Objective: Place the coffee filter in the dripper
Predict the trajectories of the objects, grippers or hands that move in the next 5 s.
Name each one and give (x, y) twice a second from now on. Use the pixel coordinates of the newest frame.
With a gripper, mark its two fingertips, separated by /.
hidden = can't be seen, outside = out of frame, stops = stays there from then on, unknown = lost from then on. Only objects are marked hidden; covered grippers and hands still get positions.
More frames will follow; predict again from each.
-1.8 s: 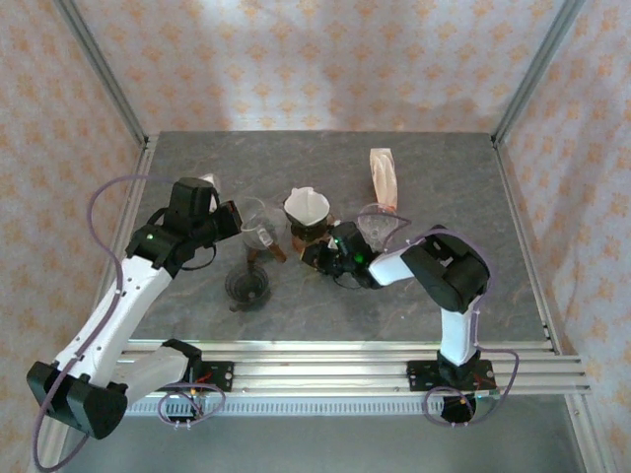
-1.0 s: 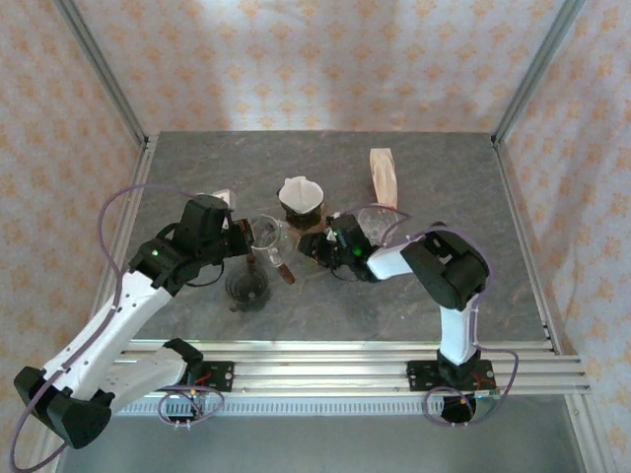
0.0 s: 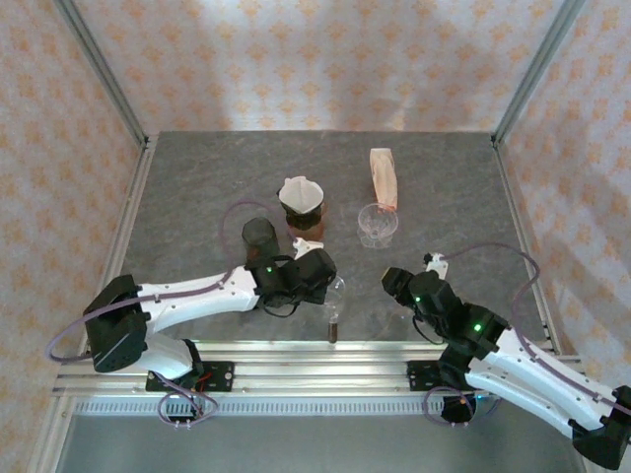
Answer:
clear dripper: (378, 226) (378, 226) (378, 226) (378, 226) (379, 227) (378, 237) (356, 258) (329, 275) stops
robot's left gripper: (316, 283)/(316, 283) (316, 277)/(327, 279) (299, 256)/(335, 261) (270, 262)/(305, 266) (264, 260)/(298, 263) stops
robot's right gripper: (388, 273)/(402, 280) (389, 279)/(407, 287) (395, 252)/(412, 262) (393, 215)/(406, 224) (393, 221)/(397, 223) (403, 234)/(403, 234) (370, 262)/(370, 262) (351, 267)/(351, 267) (346, 263)/(361, 264) (375, 229)/(393, 234) (387, 187)/(396, 190)

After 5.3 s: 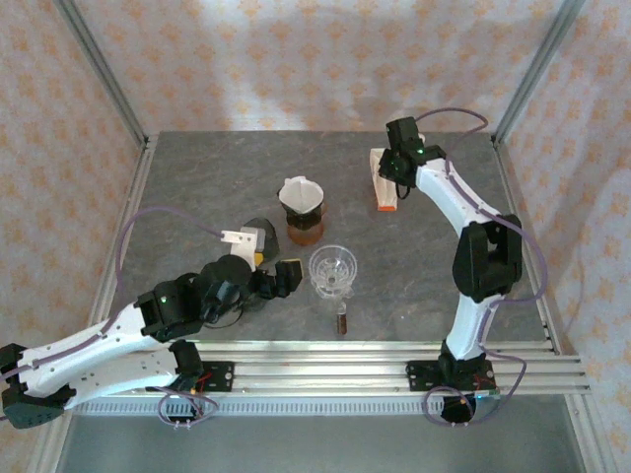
white paper coffee filter: (387, 180) (387, 180) (387, 180) (388, 181) (391, 184) (402, 204) (399, 236) (367, 259) (348, 264) (341, 264) (337, 263)
robot's right gripper: (389, 169)/(397, 172) (383, 161)/(390, 164) (384, 164)/(390, 166) (387, 165)/(387, 165) (395, 174)/(395, 174) (407, 185)/(407, 185) (396, 231)/(396, 231) (369, 253)/(369, 253) (343, 249)/(343, 249) (327, 255)/(327, 255) (323, 259)/(338, 256)

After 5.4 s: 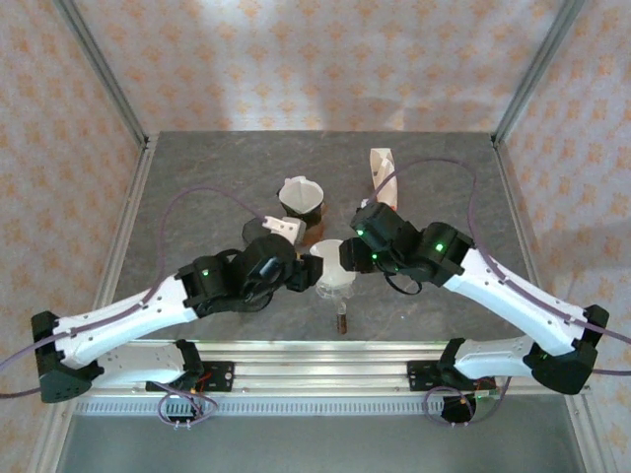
robot's left gripper: (299, 256)/(319, 260) (297, 263)/(315, 268) (296, 264)/(314, 269) (290, 256)/(317, 262) (291, 260)/(312, 263) (289, 262)/(311, 266) (290, 262)/(312, 266) (292, 262)/(314, 266) (290, 264)/(315, 268) (289, 263)/(315, 268) (282, 259)/(315, 264)
robot's right gripper: (346, 253)/(364, 252) (351, 255)/(369, 254) (352, 253)/(354, 253) (353, 253)/(353, 253) (352, 253)/(353, 253) (337, 256)/(364, 252) (336, 261)/(363, 255) (334, 264)/(361, 258) (341, 253)/(369, 250) (351, 265)/(379, 263) (357, 249)/(385, 249)

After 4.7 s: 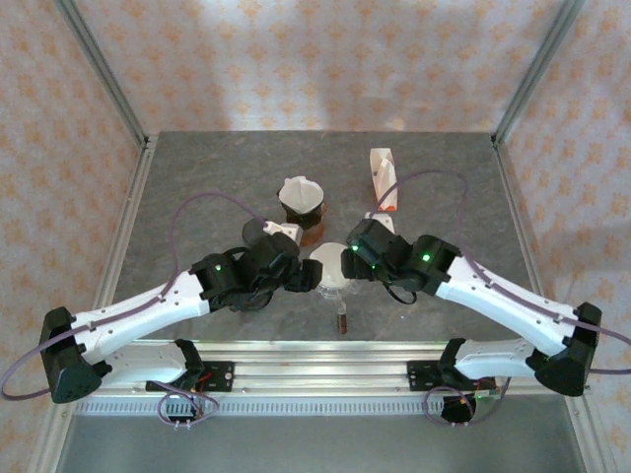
clear glass server with wooden handle: (333, 292) (333, 292) (333, 292) (333, 292) (333, 292) (333, 292) (333, 292) (333, 292) (330, 288) (320, 274) (307, 255)
clear dripper: (333, 271) (333, 271) (333, 271) (333, 271) (333, 271) (333, 271) (333, 271) (333, 271) (329, 267) (319, 253) (307, 237)
white paper coffee filter: (332, 265) (333, 265) (333, 265) (333, 265) (333, 265) (333, 265) (333, 265) (333, 265) (329, 260) (319, 245) (307, 228)
smoked glass server with wooden handle: (260, 241) (260, 241) (260, 241) (260, 240) (259, 238) (256, 236) (250, 233) (245, 231) (240, 233) (234, 236) (227, 235)
robot's left gripper: (288, 263)/(316, 268) (271, 249)/(297, 250) (232, 243)/(251, 235) (237, 238)/(249, 232) (240, 233)/(240, 233) (237, 234)/(237, 234) (226, 227)/(226, 227) (221, 231)/(221, 231) (216, 234)/(216, 234) (211, 238)/(211, 238) (201, 235)/(201, 235)
robot's right gripper: (350, 260)/(379, 259) (365, 249)/(394, 250) (379, 267)/(406, 270) (383, 270)/(409, 274) (385, 273)/(411, 276) (390, 286)/(415, 289) (373, 318)/(384, 319) (356, 317)/(362, 318) (344, 310)/(349, 312) (330, 298)/(335, 299) (310, 282)/(315, 284)

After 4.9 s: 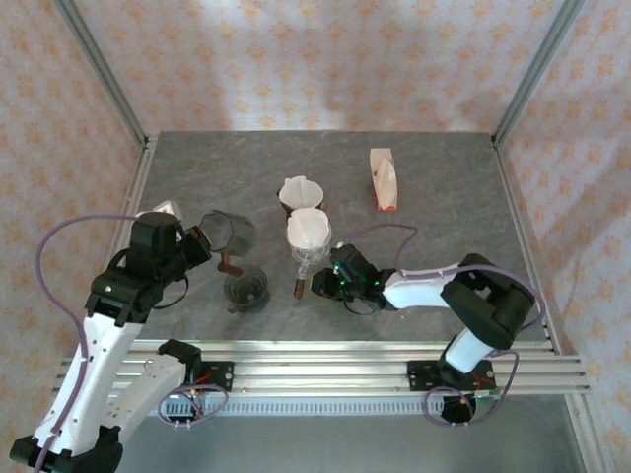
smoked glass server with wooden handle: (228, 236) (226, 234) (251, 249) (319, 294) (327, 299) (336, 304) stops
robot's left gripper: (203, 238)/(203, 238) (200, 235)/(200, 235) (224, 245)/(224, 245) (309, 282)/(309, 282) (332, 290)/(332, 290) (323, 291)/(323, 291) (319, 289)/(330, 292) (293, 278)/(309, 280) (219, 288)/(234, 281) (224, 292)/(232, 289) (226, 286)/(227, 285)
robot's right gripper: (313, 284)/(318, 286) (308, 280)/(315, 282) (357, 269)/(371, 273) (407, 269)/(424, 275) (417, 273)/(435, 280) (416, 274)/(434, 281) (415, 274)/(434, 282) stops

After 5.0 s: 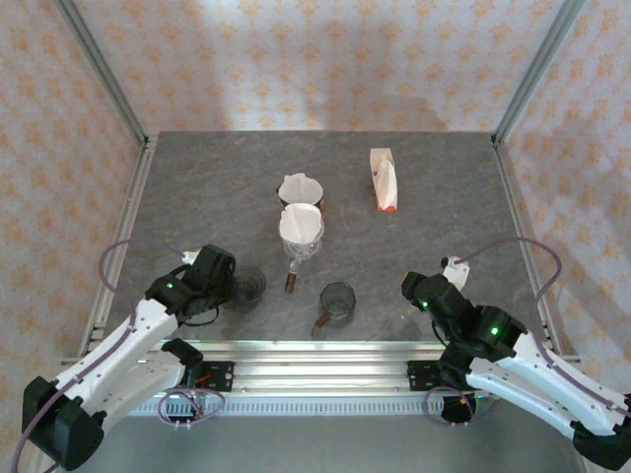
smoked grey dripper: (245, 286) (229, 243) (305, 264) (320, 276) (335, 289) stops
robot's left gripper: (226, 286)/(227, 285) (211, 247)/(212, 247) (285, 256)/(286, 256) (318, 289)/(319, 289) (319, 281)/(320, 281) (322, 282)/(323, 282) (313, 282)/(331, 281) (303, 254)/(339, 253) (254, 260)/(291, 261) (245, 274)/(282, 276) (246, 273)/(283, 274)
robot's right gripper: (411, 277)/(430, 285) (411, 276)/(430, 285) (411, 276)/(430, 285) (413, 277)/(432, 286) (414, 278)/(434, 287) (416, 279)/(435, 288) (416, 282)/(436, 291) (410, 282)/(430, 290) (399, 234)/(415, 240) (388, 179)/(400, 184) (383, 170)/(392, 176)

